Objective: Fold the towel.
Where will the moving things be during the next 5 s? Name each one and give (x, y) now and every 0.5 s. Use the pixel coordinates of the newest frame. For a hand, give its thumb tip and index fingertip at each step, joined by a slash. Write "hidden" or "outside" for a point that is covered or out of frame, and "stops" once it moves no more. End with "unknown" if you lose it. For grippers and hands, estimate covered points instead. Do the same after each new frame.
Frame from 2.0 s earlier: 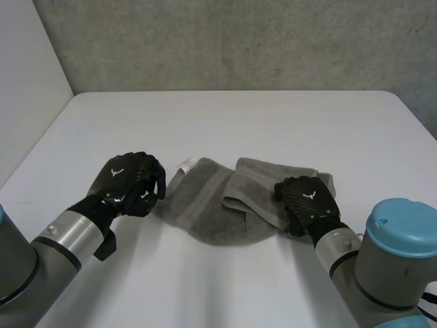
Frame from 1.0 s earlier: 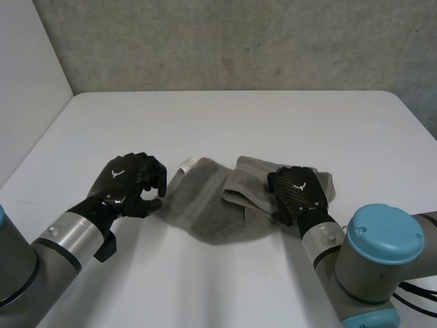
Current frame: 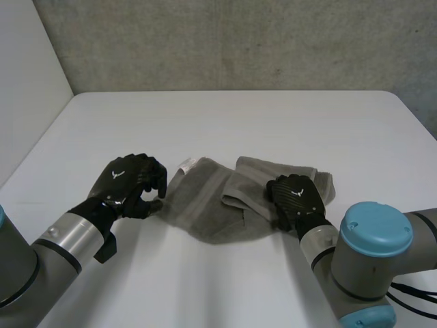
gray towel: (242, 199) (241, 193) (257, 204) (257, 191) (244, 177) (230, 191) (226, 200) (225, 202) (225, 202) (224, 196) (227, 185)
left hand: (161, 204)/(162, 197) (161, 204)/(162, 197) (161, 204)/(162, 197) (154, 199)/(154, 190) (130, 185)/(129, 168) (130, 182)/(129, 165) (133, 185)/(132, 168) (135, 188)/(135, 171) (139, 192)/(139, 175) (141, 193)/(140, 176) (143, 195)/(143, 177)
right hand: (275, 223)/(271, 200) (282, 200)/(277, 185) (329, 192)/(316, 178) (265, 130)/(250, 117) (233, 102)/(218, 90) (214, 135)/(197, 117) (235, 155)/(203, 106) (273, 226)/(250, 185) (265, 244)/(249, 215) (257, 211)/(245, 195) (269, 154)/(252, 138)

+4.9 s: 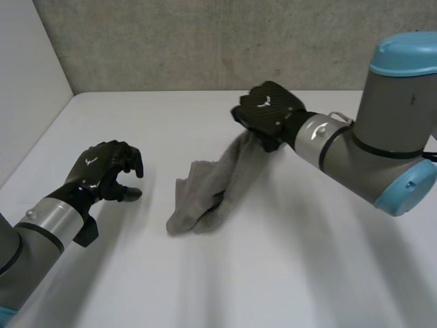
gray towel: (223, 181) (245, 199) (245, 200) (245, 200) (245, 200) (249, 202) (256, 207) (252, 208) (249, 209) stops
left hand: (141, 193)/(140, 176) (153, 200)/(154, 182) (172, 219)/(176, 198) (185, 232)/(191, 210) (189, 232)/(195, 214) (188, 226)/(194, 211) (188, 216)/(194, 199) (185, 197)/(188, 178) (181, 178)/(181, 157) (180, 163)/(179, 138) (189, 167)/(191, 130)
right hand: (257, 139)/(240, 124) (316, 216)/(298, 194) (313, 221)/(301, 196) (307, 222)/(298, 195) (301, 213)/(291, 189) (304, 210)/(298, 194) (311, 223)/(306, 205) (289, 217)/(275, 186) (267, 212)/(245, 167) (254, 202)/(226, 146) (274, 176)/(252, 115)

